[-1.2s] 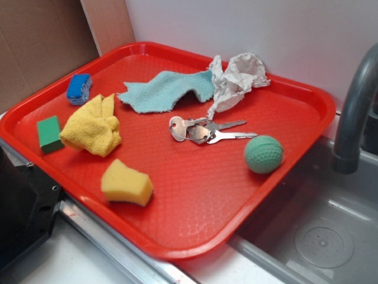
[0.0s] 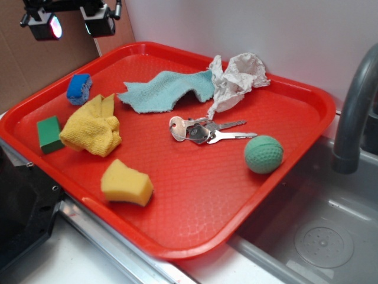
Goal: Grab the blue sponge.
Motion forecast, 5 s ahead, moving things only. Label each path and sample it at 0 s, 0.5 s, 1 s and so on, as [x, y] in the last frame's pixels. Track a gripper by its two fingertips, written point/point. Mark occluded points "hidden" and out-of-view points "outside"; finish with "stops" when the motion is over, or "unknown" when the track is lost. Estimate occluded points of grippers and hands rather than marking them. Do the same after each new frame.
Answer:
blue sponge: [79, 89] [79, 89] [81, 88] [84, 85] [82, 86] [82, 86] [82, 86] [82, 86] [82, 86] [81, 86] [93, 85]
green block: [50, 135] [50, 135] [50, 135] [45, 138] [45, 142] [49, 142] stops
robot's right gripper: [59, 41]/[102, 38] [50, 71]/[89, 71] [54, 102]/[88, 103] [30, 118]/[56, 121] [49, 71]/[60, 73] [95, 22]/[106, 24] [87, 20]/[115, 26] [62, 38]/[100, 35] [64, 69]/[100, 67] [69, 83]/[103, 83] [89, 93]/[116, 94]

